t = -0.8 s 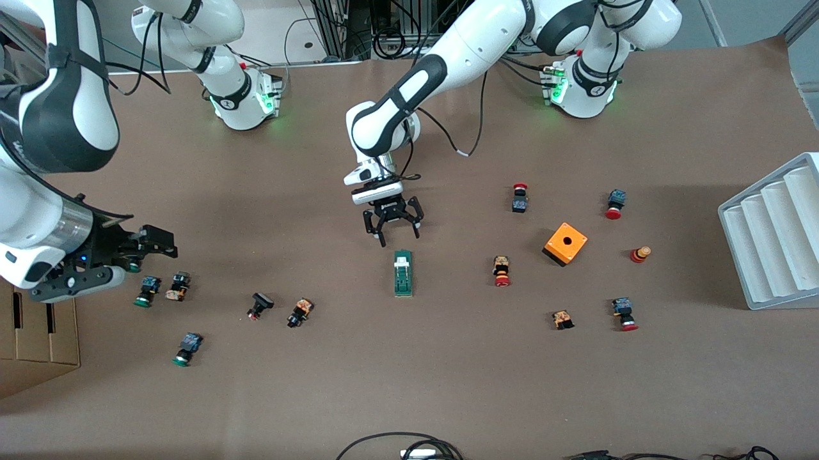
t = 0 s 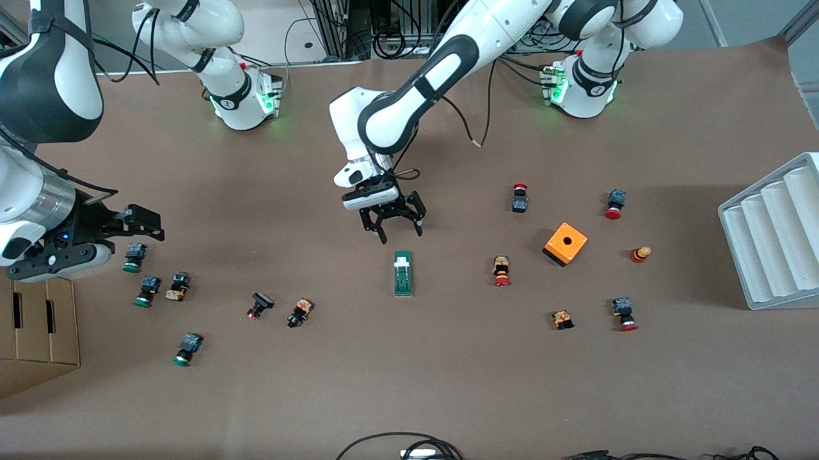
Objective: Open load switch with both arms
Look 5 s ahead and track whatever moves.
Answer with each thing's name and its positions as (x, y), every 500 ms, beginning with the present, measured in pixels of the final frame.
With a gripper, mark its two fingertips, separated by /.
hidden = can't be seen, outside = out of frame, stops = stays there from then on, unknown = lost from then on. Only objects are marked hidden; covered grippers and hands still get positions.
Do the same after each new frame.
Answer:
robot's left gripper: (387, 244)/(419, 237) (398, 245)/(434, 240) (416, 246)/(457, 246) (475, 244)/(521, 248) (573, 245)/(625, 248) (642, 209)/(695, 210) (653, 202)/(706, 205) stops
robot's right gripper: (117, 250)/(162, 238) (102, 242)/(150, 232) (93, 235)/(140, 226) (76, 235)/(125, 227) (87, 234)/(135, 228) (85, 236)/(133, 231) (85, 235)/(133, 233) (85, 235)/(133, 233) (85, 236)/(133, 234) (88, 237)/(135, 237) (94, 236)/(139, 235)

